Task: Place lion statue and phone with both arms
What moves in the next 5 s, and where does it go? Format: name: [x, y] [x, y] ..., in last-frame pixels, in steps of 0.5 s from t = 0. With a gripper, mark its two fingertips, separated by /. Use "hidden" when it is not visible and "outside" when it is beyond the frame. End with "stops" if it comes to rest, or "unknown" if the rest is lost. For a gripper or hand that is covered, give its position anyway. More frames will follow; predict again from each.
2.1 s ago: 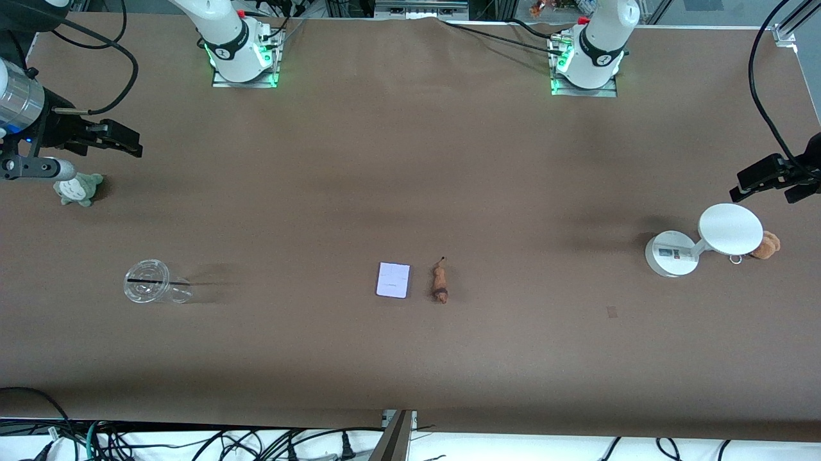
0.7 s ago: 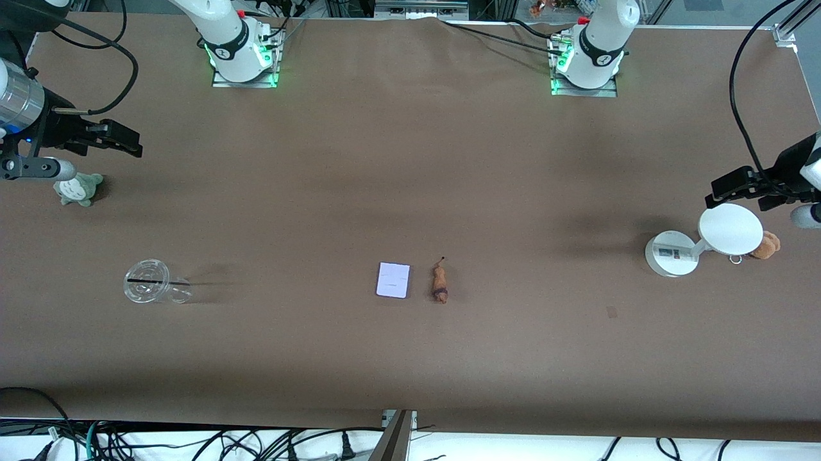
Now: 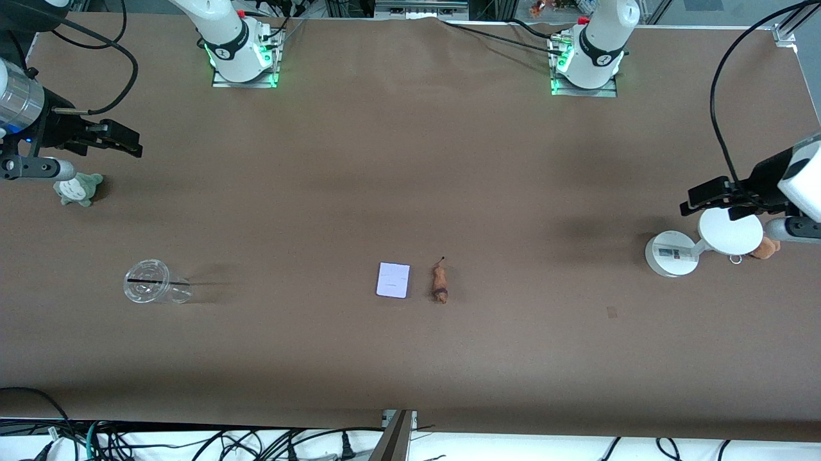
robot's left gripper: [683, 210]/[728, 214] [603, 226]/[648, 228] [522, 236]/[565, 232] [471, 241]/[512, 233] [431, 249]/[468, 241] [419, 264]/[453, 258] [420, 284]/[454, 278] [429, 292]/[450, 290] [446, 301]/[460, 300] [485, 324]/[499, 323] [564, 310]/[579, 312]

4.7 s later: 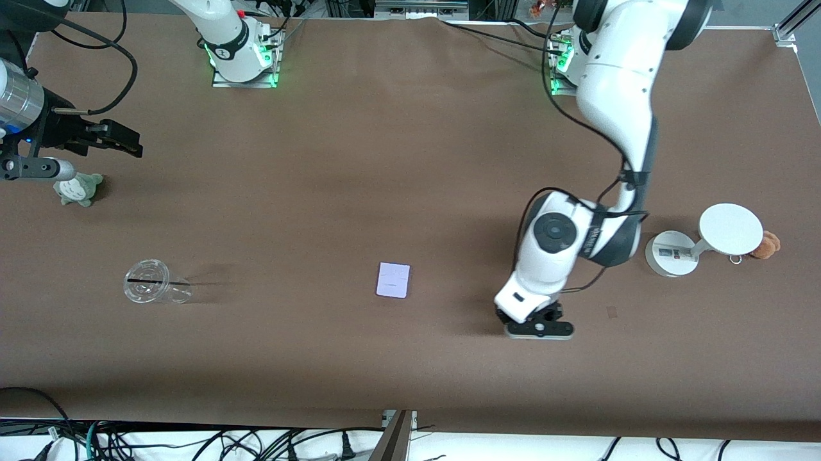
robot's left gripper: [515, 327]/[530, 328] [592, 301]/[609, 303] [598, 295]/[614, 297] [596, 301]/[611, 303] [606, 305]/[621, 307] [609, 304]/[623, 306] [604, 301]/[618, 304] [601, 290]/[615, 292] [592, 286]/[615, 290] [582, 278]/[619, 286] [610, 271]/[652, 278]

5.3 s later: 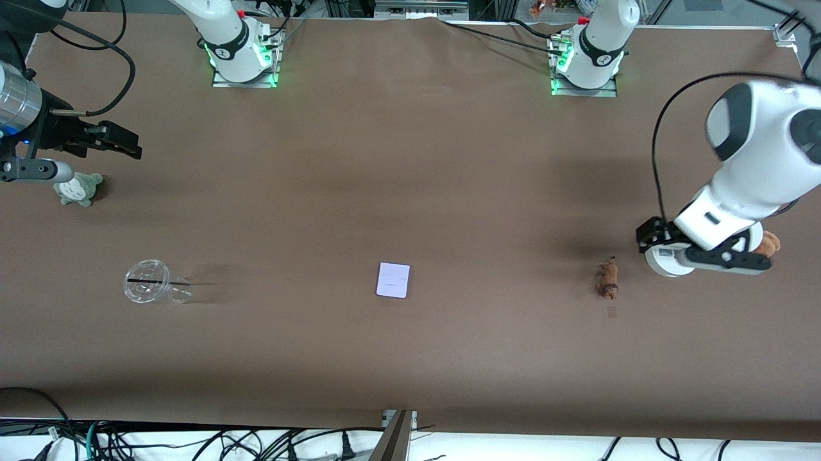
robot's left gripper: [642, 250]/[688, 255] [699, 202]/[754, 205] [736, 192]/[791, 190] [733, 187]/[787, 185] stops
robot's right gripper: [88, 153]/[138, 154] [88, 153]/[138, 155] [88, 153]/[137, 155] [88, 153]/[137, 155] [88, 153]/[138, 155] [88, 153]/[138, 155] [89, 155]/[139, 156] [89, 155]/[138, 157] [89, 155]/[138, 157] [108, 172]/[155, 173] [193, 219]/[236, 220]

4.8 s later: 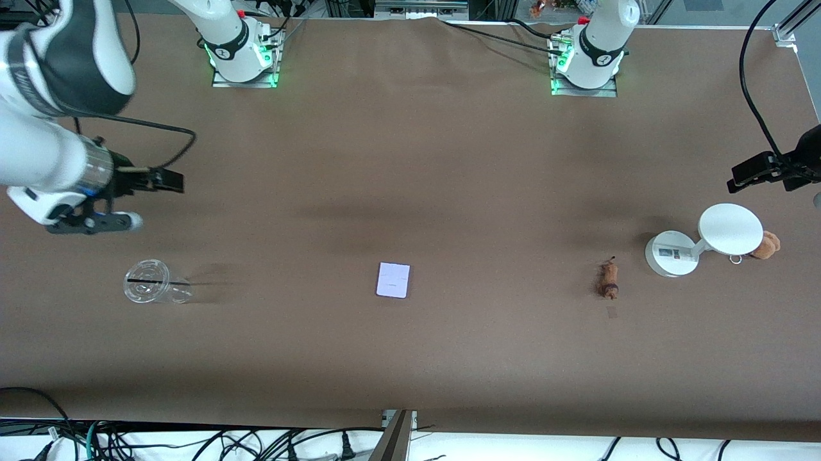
lavender folded phone: [393, 280] [393, 280] [393, 280] [393, 280] [393, 280] [393, 280] [393, 280] [383, 285] [373, 290] [336, 300] [270, 303]
robot's right gripper: [133, 189]/[178, 187] [268, 241]/[307, 245] [333, 257]/[368, 263] [362, 267]/[395, 274] [375, 270]/[407, 279] [377, 275]/[409, 284] [378, 275]/[410, 282] [378, 276]/[409, 282] [375, 280]/[403, 284] [318, 296]/[350, 298] [254, 299]/[286, 301]

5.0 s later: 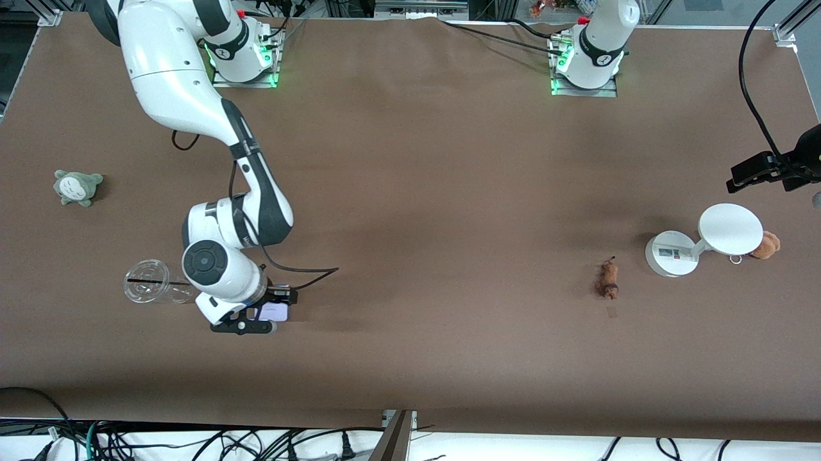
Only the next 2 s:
lavender folded phone: [272, 303] [237, 296] [228, 289] [225, 284] [227, 282]
robot's right gripper: [257, 300]/[288, 301] [218, 291]/[250, 291] [209, 286]/[241, 286] [207, 280]/[238, 280] [195, 282]/[232, 282]

